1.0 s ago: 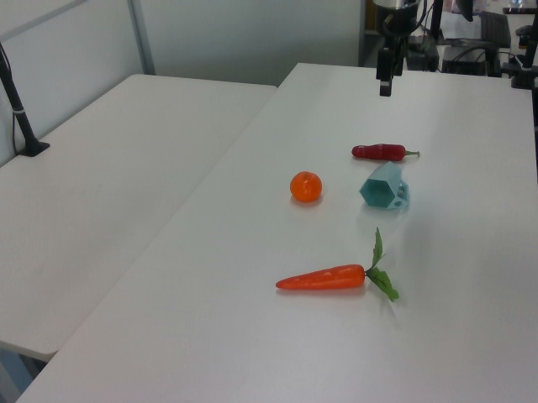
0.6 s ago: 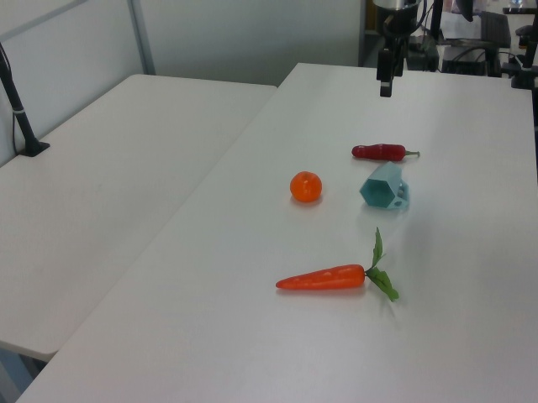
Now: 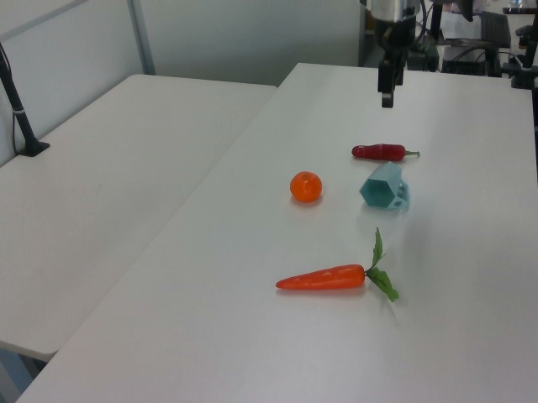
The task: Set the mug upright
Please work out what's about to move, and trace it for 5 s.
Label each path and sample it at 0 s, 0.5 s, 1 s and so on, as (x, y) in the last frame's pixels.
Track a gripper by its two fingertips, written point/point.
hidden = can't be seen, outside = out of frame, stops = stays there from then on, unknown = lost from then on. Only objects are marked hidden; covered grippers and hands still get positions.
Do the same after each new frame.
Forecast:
light blue hexagonal mug: (385, 186) (385, 186) (385, 186) (385, 186) (387, 176) (386, 161) (363, 176) (362, 184) (367, 191) stops
black robot gripper: (388, 107)/(398, 85) (389, 157)/(383, 147) (384, 175)/(379, 187) (385, 178)/(380, 195) (388, 170)/(383, 182) (385, 158)/(381, 168) (360, 170)/(357, 170) (357, 175)/(357, 167) (361, 172)/(360, 161) (364, 139)/(366, 124) (388, 89)/(398, 70)

